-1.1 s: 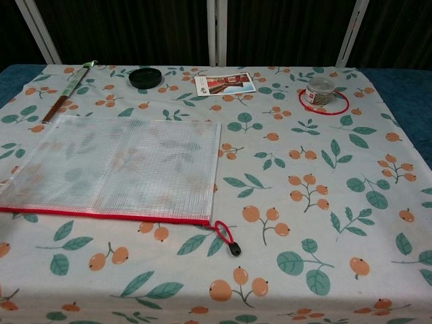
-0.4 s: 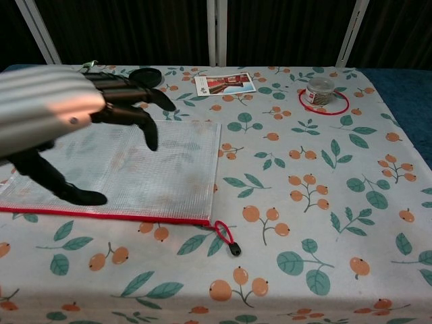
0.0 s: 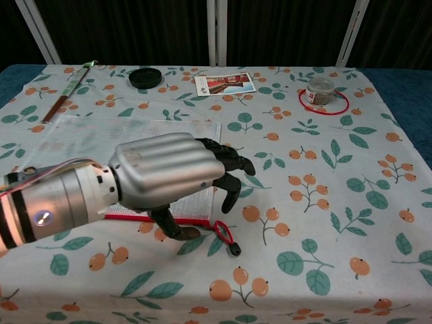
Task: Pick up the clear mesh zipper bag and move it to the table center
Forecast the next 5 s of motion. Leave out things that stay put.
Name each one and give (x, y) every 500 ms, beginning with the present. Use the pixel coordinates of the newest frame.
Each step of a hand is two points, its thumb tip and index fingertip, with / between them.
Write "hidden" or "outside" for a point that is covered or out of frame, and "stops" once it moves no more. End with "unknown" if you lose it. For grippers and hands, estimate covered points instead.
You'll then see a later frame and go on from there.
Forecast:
clear mesh bag with red zipper: (119, 167) (119, 167) (119, 167) (119, 167) (108, 154) (100, 151) (98, 149) (96, 148) (92, 144) (96, 129) (117, 105)
left robot hand: (198, 234)/(225, 211) (211, 238)/(223, 225) (217, 235)/(222, 229) (218, 229)/(221, 224) (179, 147)/(178, 139) (140, 105)/(138, 97) (129, 92)/(126, 85) (124, 88)/(121, 82) (114, 88)/(111, 83) (101, 91)/(97, 85) (95, 104)/(92, 98)
right robot hand: outside outside outside outside outside (309, 90)/(256, 33) (211, 122)/(166, 85) (174, 132)/(149, 113) (153, 116)/(142, 107) (139, 76)/(134, 64) (136, 33)/(131, 21)

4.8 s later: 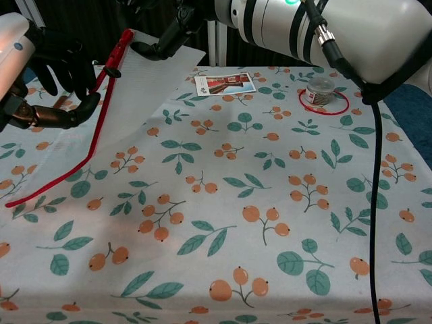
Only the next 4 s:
clear mesh bag with red zipper: (109, 116) (128, 89) (158, 64) (194, 61) (215, 59) (218, 113) (235, 150) (240, 162) (240, 167)
left robot hand: (97, 96)/(93, 89) (92, 117)/(89, 111) (84, 147)/(80, 140) (83, 165)/(81, 158) (78, 170)/(77, 164) (55, 150)/(68, 96) (16, 128)/(13, 67) outside outside
right robot hand: (133, 46)/(128, 29) (140, 13)/(135, 8) outside outside outside (268, 51)/(260, 39) (332, 157)/(277, 97) outside outside

